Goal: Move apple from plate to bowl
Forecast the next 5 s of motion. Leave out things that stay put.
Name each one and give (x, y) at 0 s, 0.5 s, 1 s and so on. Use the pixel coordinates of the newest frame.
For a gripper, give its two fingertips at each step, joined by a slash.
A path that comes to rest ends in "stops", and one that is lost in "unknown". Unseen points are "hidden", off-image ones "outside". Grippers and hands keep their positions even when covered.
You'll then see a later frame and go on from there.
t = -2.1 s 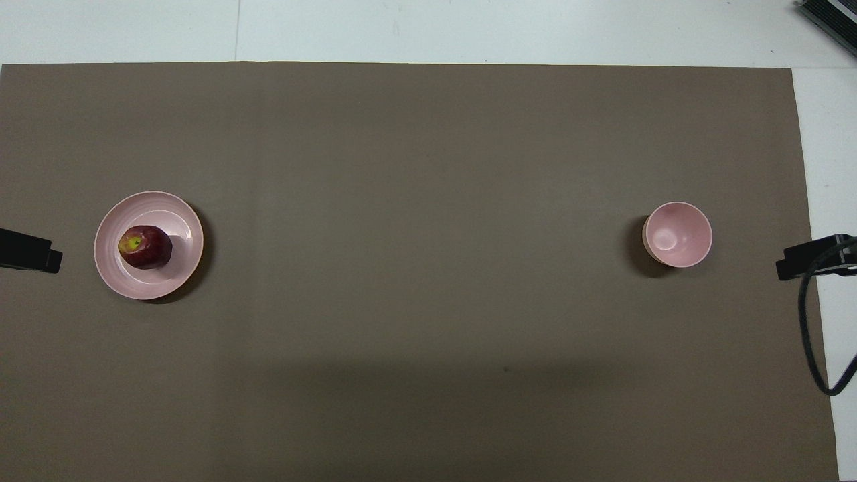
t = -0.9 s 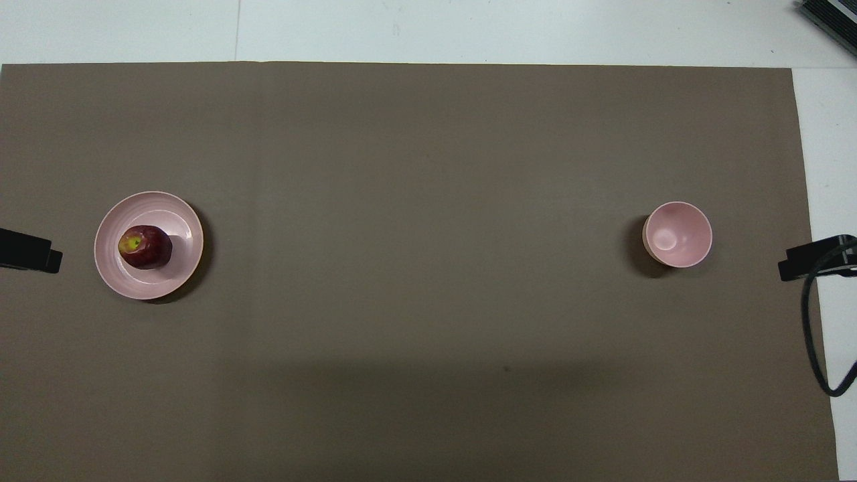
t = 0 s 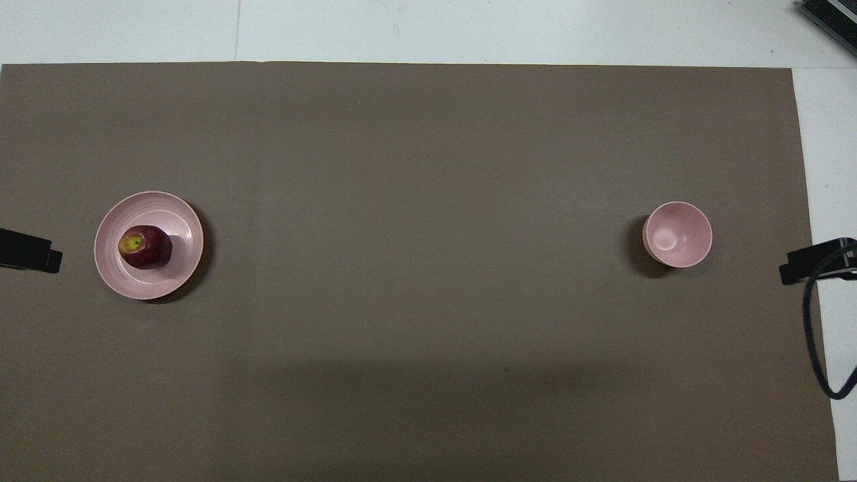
dark red apple: (145, 246) (145, 246) (145, 246) (145, 246) (145, 246) (145, 246) (145, 246) (143, 238) (181, 234) (265, 247) (349, 268)
robot's left gripper: (50, 262)/outside (55, 253)/outside (100, 254)/(24, 249) (86, 240)/(20, 235) (124, 224)/(67, 220) (161, 239)/(111, 234) (167, 249)/(120, 243) (161, 235)/(121, 229) (200, 235)/(159, 230) (294, 241)/(256, 241) (373, 263)/(334, 268)
robot's right gripper: outside/(787, 275) outside/(805, 276) outside/(826, 277) outside/(828, 279) outside/(825, 292) (844, 303)/(769, 300) (807, 301)/(734, 297) (724, 307)/(659, 293) (616, 312)/(561, 281) (527, 331)/(490, 285) (463, 322)/(449, 267)

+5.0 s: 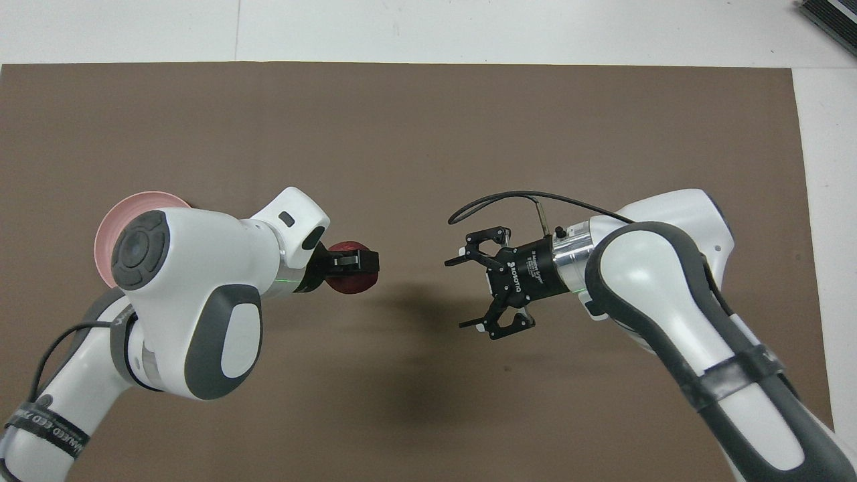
dark red apple: (349, 268) (398, 291) (409, 282) (416, 280) (424, 283) (427, 282) (463, 273) (552, 258) (655, 251) (714, 235) (696, 231)
robot's left gripper: (373, 264)/(335, 268) (421, 287)/(382, 294) (433, 275)/(394, 283) (445, 276)/(406, 283) (447, 276)/(408, 283) (449, 275)/(407, 282) (442, 271)/(391, 276) (335, 259)/(280, 254) (242, 227)/(183, 215) (154, 211)/(84, 196) (88, 220)/(13, 206)
robot's right gripper: (462, 322)/(448, 267) (438, 303)/(435, 248) (438, 302)/(434, 247) (433, 310)/(426, 253) (430, 307)/(423, 259) (432, 306)/(425, 259) (467, 291)/(456, 246) (563, 272)/(544, 232) (685, 263)/(659, 233) (728, 236)/(696, 216) (701, 232)/(666, 216)

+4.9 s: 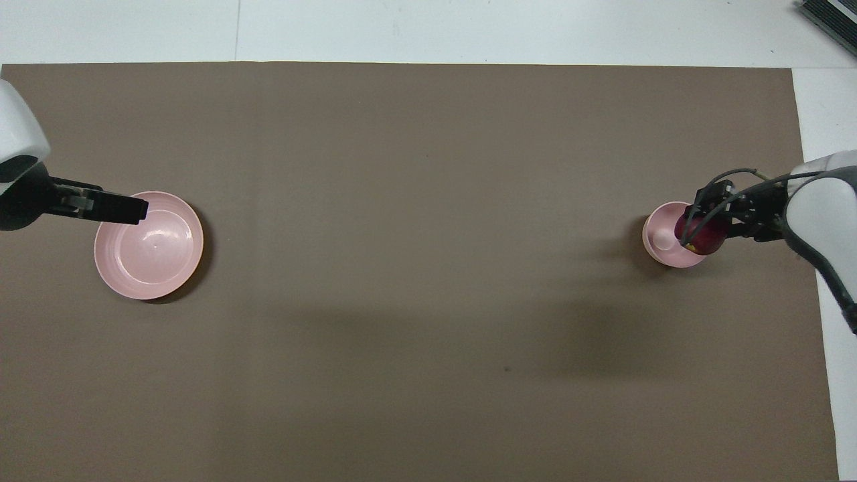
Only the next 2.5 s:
dark red apple: (700, 232) (672, 228) stops
robot's left gripper: (97, 217)/(22, 203) (62, 231)/outside (63, 227)/outside stops
robot's right gripper: (702, 233)/(669, 217) (735, 211)/(685, 199) (781, 190)/(715, 190) (808, 213)/(732, 209) (818, 231)/(741, 227) (817, 234)/(743, 228)

